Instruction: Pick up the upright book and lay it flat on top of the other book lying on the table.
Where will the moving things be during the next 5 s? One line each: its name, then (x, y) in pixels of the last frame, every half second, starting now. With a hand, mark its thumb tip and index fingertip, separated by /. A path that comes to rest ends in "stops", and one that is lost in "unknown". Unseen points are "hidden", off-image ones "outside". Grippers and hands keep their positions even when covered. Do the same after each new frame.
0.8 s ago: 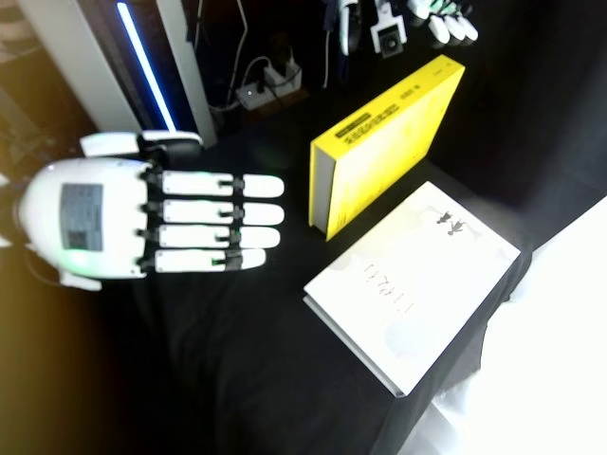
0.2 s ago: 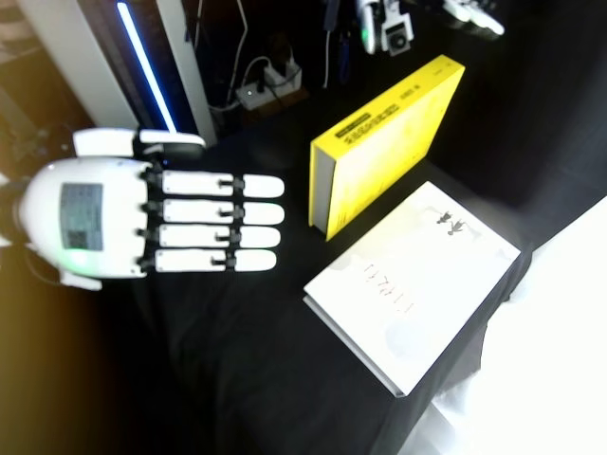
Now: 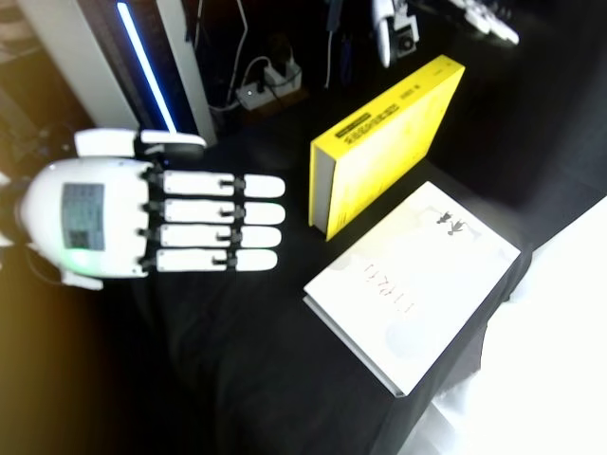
yellow book: (381, 144) (387, 156) (339, 142) (318, 136) (320, 126) (333, 136) (348, 152) (362, 167) (408, 209) (421, 254) (429, 289)
left robot hand: (205, 145)/(284, 187) (209, 148)/(287, 183) (203, 134)/(285, 164) (226, 83)/(314, 49) (266, 85)/(331, 95) (284, 93)/(346, 107) (296, 99)/(361, 99) (309, 105)/(375, 91) (400, 135)/(495, 103) (403, 198)/(482, 189) (380, 252)/(438, 271)
right robot hand: (386, 65)/(513, 41) (401, 93)/(452, 110) (355, 60)/(395, 92) (342, 47)/(381, 83) (331, 27)/(372, 62) (326, 29)/(379, 48) (324, 36)/(390, 38) (321, 44)/(401, 27) outside outside (330, 59)/(453, 44)

